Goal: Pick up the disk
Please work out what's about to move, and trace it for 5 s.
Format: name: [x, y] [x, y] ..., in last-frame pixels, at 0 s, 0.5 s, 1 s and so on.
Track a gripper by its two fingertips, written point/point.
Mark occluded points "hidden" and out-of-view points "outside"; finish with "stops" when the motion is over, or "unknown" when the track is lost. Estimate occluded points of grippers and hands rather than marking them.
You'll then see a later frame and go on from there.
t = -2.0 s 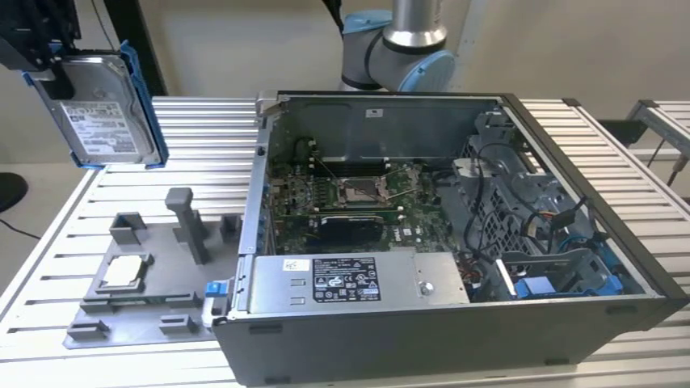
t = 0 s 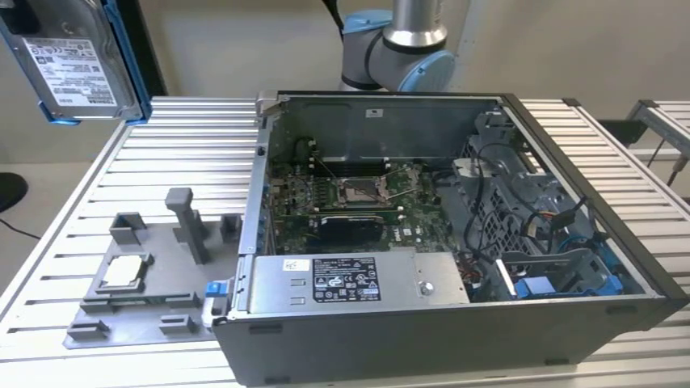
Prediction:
hard disk in blue caddy: [67, 53] [70, 53] [76, 53] [85, 53] [98, 53] [111, 53] [124, 53] [137, 53] [150, 53] [165, 53] [183, 53]
gripper: [38, 28]/[38, 28] [40, 28]/[40, 28] [49, 28]/[49, 28] [60, 28]/[60, 28] [71, 28]/[71, 28] [84, 28]/[84, 28] [100, 28]/[100, 28] [117, 28]/[117, 28] [132, 28]/[132, 28] [147, 28]/[147, 28] [167, 28]/[167, 28]

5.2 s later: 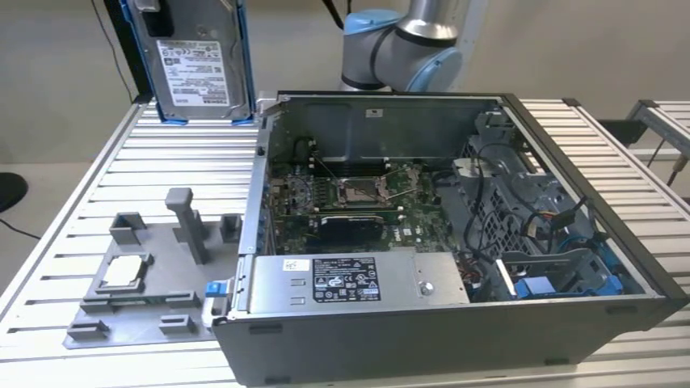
hard disk in blue caddy: [190, 53] [211, 54] [236, 54] [249, 54] [273, 54] [291, 54] [302, 55] [310, 57] [317, 61] [320, 68] [323, 75]
gripper: [176, 28]/[176, 28] [199, 29]/[199, 29] [222, 29]/[222, 29] [244, 29]/[244, 29] [266, 29]/[266, 29] [281, 29]/[281, 29] [285, 29]/[285, 29] [298, 31]/[298, 31] [303, 37]/[303, 37] [306, 43]/[306, 43] [309, 49]/[309, 49]

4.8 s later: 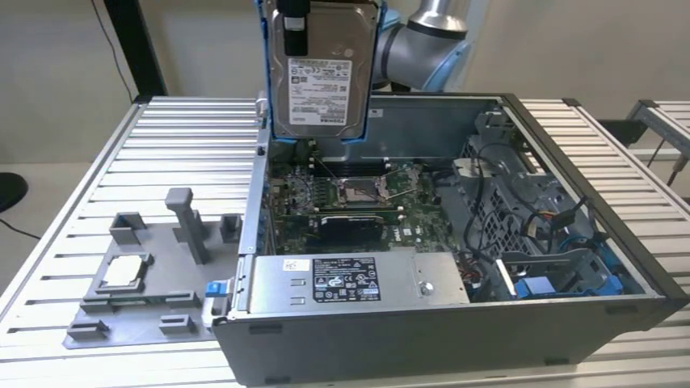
hard disk in blue caddy: [322, 72] [324, 78] [329, 85] [337, 91] [345, 98] [355, 104] [371, 108] [394, 113] [416, 118] [435, 122] [458, 131]
gripper: [307, 46]/[307, 46] [311, 53]/[311, 53] [314, 60]/[314, 60] [319, 68]/[319, 68] [331, 74]/[331, 74] [347, 79]/[347, 79] [366, 83]/[366, 83] [386, 87]/[386, 87] [407, 91]/[407, 91] [431, 96]/[431, 96] [458, 105]/[458, 105]

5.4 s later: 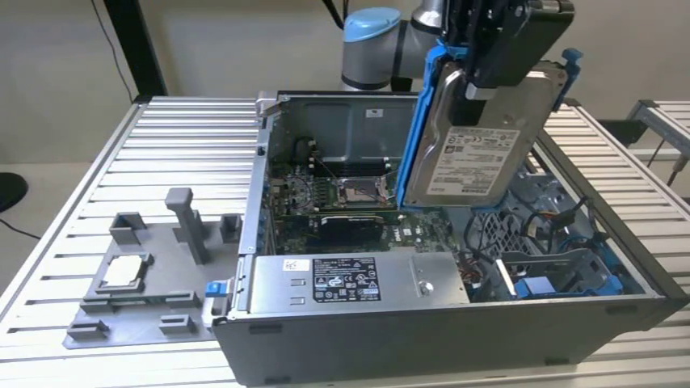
hard disk in blue caddy: [478, 139] [495, 149] [512, 158] [530, 168] [547, 177] [561, 185] [573, 192] [585, 199] [596, 206] stops
gripper: [474, 113]/[474, 113] [496, 124]/[496, 124] [519, 136]/[519, 136] [541, 148]/[541, 148] [552, 153]/[552, 153] [567, 157]/[567, 157] [590, 166]/[590, 166] [600, 177]/[600, 177] stops

